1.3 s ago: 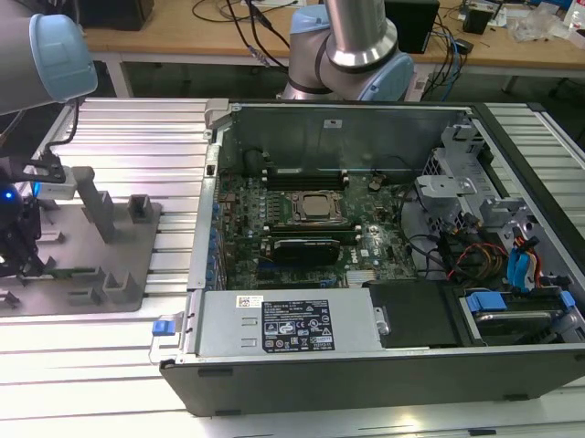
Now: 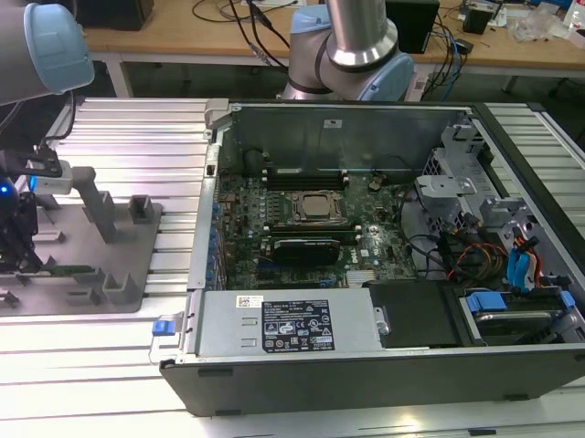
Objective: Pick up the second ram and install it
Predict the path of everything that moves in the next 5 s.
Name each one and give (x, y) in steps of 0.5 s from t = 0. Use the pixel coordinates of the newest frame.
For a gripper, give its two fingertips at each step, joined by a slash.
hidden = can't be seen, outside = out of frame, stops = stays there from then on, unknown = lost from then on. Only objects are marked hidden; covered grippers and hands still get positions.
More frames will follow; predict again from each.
green RAM stick: (42, 270) (40, 267) (37, 265) (35, 262) (28, 254) (19, 242) (12, 233) (7, 227) (4, 220) (1, 213) (0, 206)
gripper: (28, 279)/(28, 279) (29, 279)/(29, 279) (29, 279)/(29, 279) (24, 273)/(24, 273) (14, 261)/(14, 261) (5, 250)/(5, 250) outside outside outside outside outside

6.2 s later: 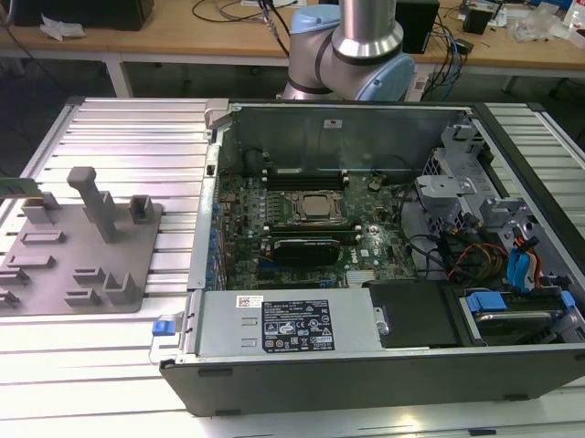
green RAM stick: (0, 188) (0, 181) (0, 171) (0, 162) (0, 152) (0, 151) (0, 151) (5, 151) (17, 151) (48, 150) (78, 150)
gripper: outside outside outside outside outside outside outside outside (6, 162)/(6, 162) (29, 162)/(29, 162) (59, 162)/(59, 162)

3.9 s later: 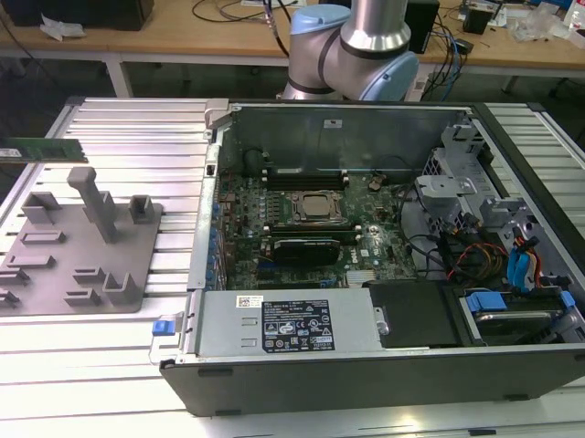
green RAM stick: (11, 151) (42, 150) (72, 150) (103, 150) (142, 150) (186, 150) (231, 150) (261, 149) (288, 148) (311, 149) (319, 156)
gripper: (2, 162)/(2, 162) (24, 162)/(24, 162) (54, 162)/(54, 162) (88, 162)/(88, 162) (134, 162)/(134, 162) (173, 163)/(173, 163) (217, 163)/(217, 163) (246, 163)/(246, 163) (282, 163)/(282, 163) (296, 161)/(296, 161) (304, 167)/(304, 167)

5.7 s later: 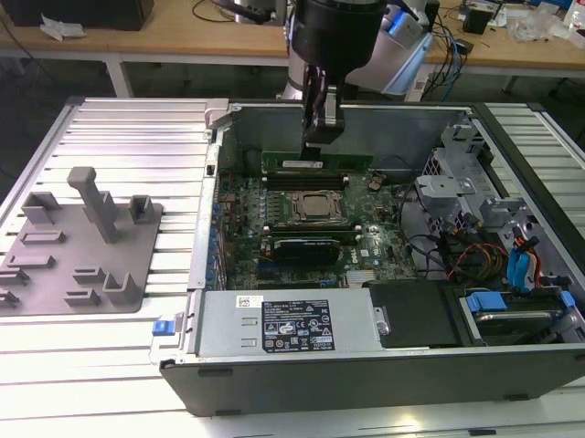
green RAM stick: (317, 162) (315, 164) (314, 166) (313, 173) (313, 180) (314, 185) (314, 191) (314, 194) stops
gripper: (303, 173)/(303, 173) (302, 172)/(302, 172) (300, 176)/(300, 176) (300, 183)/(300, 183) (299, 189)/(299, 189) (301, 197)/(301, 197) (301, 201)/(301, 201) (300, 204)/(300, 204) stops

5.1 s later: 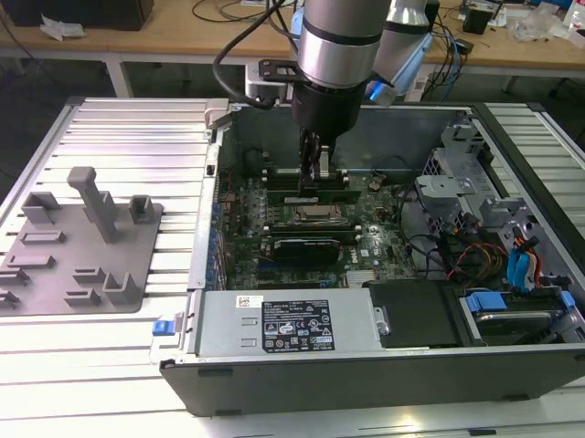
green RAM stick: (314, 198) (313, 203) (312, 206) (312, 210) (314, 214) (314, 216) (314, 217) (314, 219) stops
gripper: (300, 207)/(300, 207) (299, 212)/(299, 212) (298, 216)/(298, 216) (299, 220)/(299, 220) (301, 223)/(301, 223) (301, 224)/(301, 224) (301, 225)/(301, 225) (301, 227)/(301, 227) stops

